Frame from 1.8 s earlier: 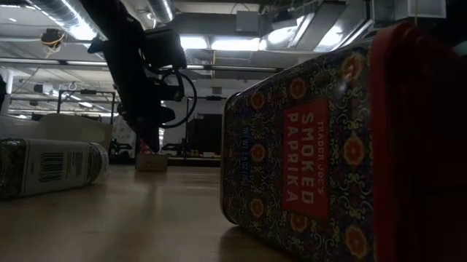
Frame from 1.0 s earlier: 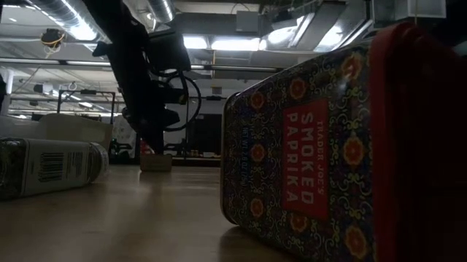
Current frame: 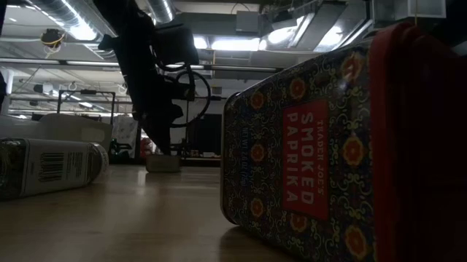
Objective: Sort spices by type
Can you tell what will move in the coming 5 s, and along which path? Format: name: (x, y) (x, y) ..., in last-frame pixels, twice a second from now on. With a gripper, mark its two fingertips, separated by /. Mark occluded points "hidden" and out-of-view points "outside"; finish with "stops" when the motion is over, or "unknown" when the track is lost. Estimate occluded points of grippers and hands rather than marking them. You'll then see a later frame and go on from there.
dark green spice box: (163, 163) (163, 163) (162, 163) (161, 163) (161, 163) (161, 163) (162, 162) (166, 158) (170, 153) (174, 150) (174, 150)
robot's left gripper: (167, 156)/(168, 156) (168, 155)/(168, 155) (169, 154)/(169, 155) (164, 155)/(164, 155) (166, 154)/(166, 154) (167, 153)/(167, 153) (164, 157)/(164, 157) (151, 176)/(151, 176) (171, 153)/(171, 153) (212, 84)/(211, 84) (198, 103)/(189, 106)
robot's right gripper: outside outside outside outside outside outside outside outside (361, 2)/(364, 24) (365, 2)/(366, 24) outside/(373, 26)

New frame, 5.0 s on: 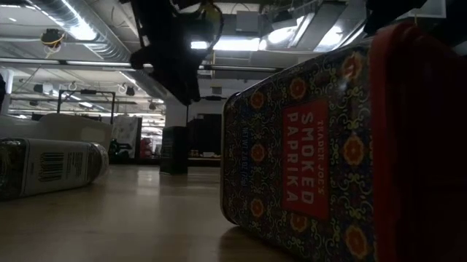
dark green spice box: (174, 150) (174, 150) (174, 150) (174, 150) (174, 150) (174, 150) (174, 150) (175, 150) (182, 138) (249, 72) (267, 56)
robot's left gripper: (198, 103)/(189, 106) (186, 114)/(172, 116) (185, 121)/(172, 123) (187, 121)/(174, 123) (187, 121)/(176, 123) (187, 121)/(171, 123) (187, 122)/(171, 125) (183, 146)/(166, 149) (189, 138)/(181, 139) (244, 68)/(242, 66) (292, 83)/(293, 81)
robot's right gripper: outside/(373, 26) outside/(372, 25) outside/(372, 25) outside/(372, 25) outside/(372, 25) outside/(376, 26) outside/(376, 26) outside/(377, 25) outside/(387, 26) outside/(425, 20) outside

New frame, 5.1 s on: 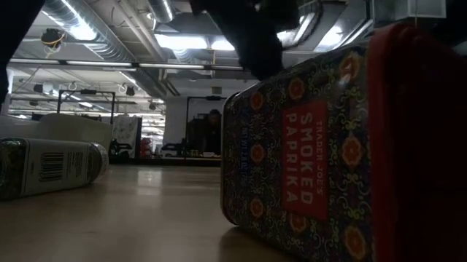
robot's left gripper: (293, 98)/(293, 97) (287, 136)/(287, 137) (289, 140)/(289, 142) (300, 108)/(301, 109) (306, 72)/(309, 69) (302, 76)/(303, 74) stops

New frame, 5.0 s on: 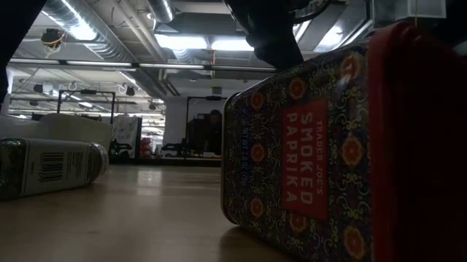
dark rectangular spice container: hidden hidden (435, 23) (389, 23) (386, 24) (388, 25) (386, 27) (377, 27) (365, 29) (358, 32) (362, 35)
robot's left gripper: (301, 77)/(304, 73) (302, 66)/(305, 60) (338, 33)/(348, 23) (340, 39)/(349, 28) (335, 48)/(343, 41) (342, 33)/(354, 24) (344, 29)/(357, 18) (337, 36)/(348, 25) (345, 45)/(356, 33) (342, 44)/(353, 34) (296, 29)/(300, 20)
robot's right gripper: outside outside outside (429, 23)/(426, 41) (427, 23)/(423, 41) (439, 22)/(435, 41) (435, 22)/(430, 41) (412, 17)/(410, 36) (403, 2)/(400, 22) outside/(384, 5) (359, 41)/(360, 48)

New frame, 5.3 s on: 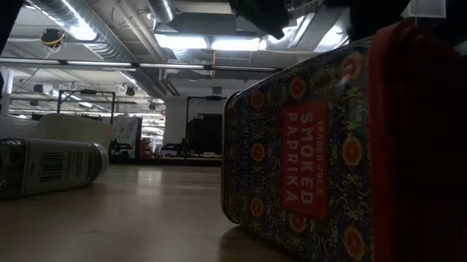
glass herb jar with white label: (48, 167) (48, 167) (48, 167) (48, 167) (48, 167) (48, 167) (40, 164) (40, 153) (79, 165) (88, 168) (88, 168)
robot's left gripper: (281, 35)/(284, 25) (267, 35)/(268, 24) (264, 20)/(262, 5) (234, 28)/(234, 10) (166, 53)/(176, 43) (93, 103)/(102, 105) (67, 139)/(78, 146) (78, 144)/(90, 149) (102, 119)/(115, 118) (90, 111)/(88, 106) (96, 112)/(85, 106)
robot's right gripper: (346, 68)/(346, 71) (346, 118)/(345, 120) (341, 126)/(341, 129) (338, 124)/(338, 128) (344, 122)/(342, 129) (335, 107)/(333, 116) (332, 86)/(330, 98) (331, 89)/(329, 99) (336, 92)/(334, 101) stops

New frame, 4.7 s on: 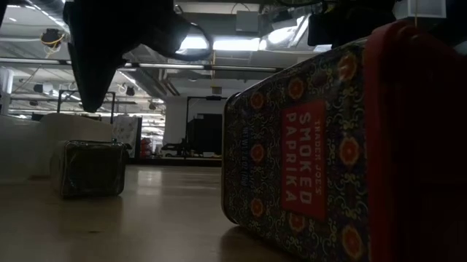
glass herb jar with white label: (88, 168) (88, 168) (88, 168) (88, 168) (89, 169) (95, 170) (101, 170) (104, 162) (106, 126) (125, 92) (160, 77)
robot's left gripper: (90, 111)/(93, 107) (102, 113)/(76, 105) (99, 118)/(68, 110) (92, 127)/(46, 120) (87, 146)/(35, 141) (95, 161)/(43, 159) (94, 171)/(49, 172) (89, 163)/(50, 162) (95, 123)/(60, 119) (121, 83)/(94, 81) (152, 77)/(132, 76)

